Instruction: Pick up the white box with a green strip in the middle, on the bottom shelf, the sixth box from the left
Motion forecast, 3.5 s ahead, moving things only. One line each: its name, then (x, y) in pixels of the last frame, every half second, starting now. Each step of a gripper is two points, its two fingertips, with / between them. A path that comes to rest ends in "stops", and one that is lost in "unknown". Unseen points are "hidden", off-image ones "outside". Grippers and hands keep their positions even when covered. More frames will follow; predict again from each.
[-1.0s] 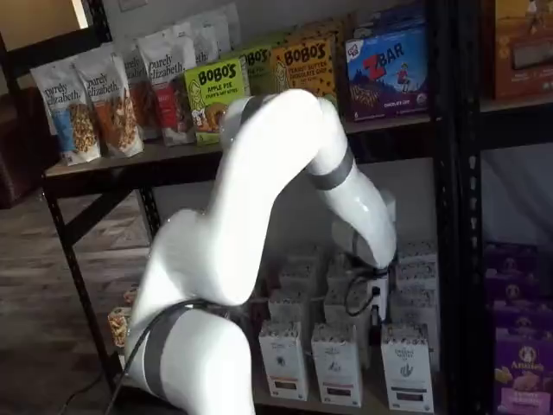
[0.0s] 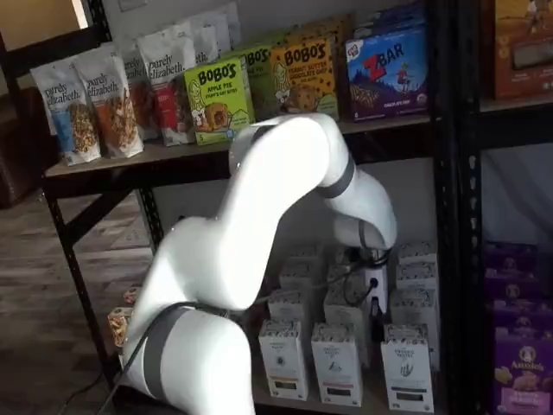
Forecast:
white box with green strip: (407, 368) (407, 368) (407, 368) (407, 368) (407, 368) (407, 369) (405, 371) (396, 373)
gripper: (379, 337)/(381, 313) (389, 345)/(390, 320) (394, 354)/(395, 329) (396, 357)/(396, 334) (396, 357)/(397, 337) (397, 356)/(397, 338) (396, 355)/(396, 340) (383, 358)/(384, 342)

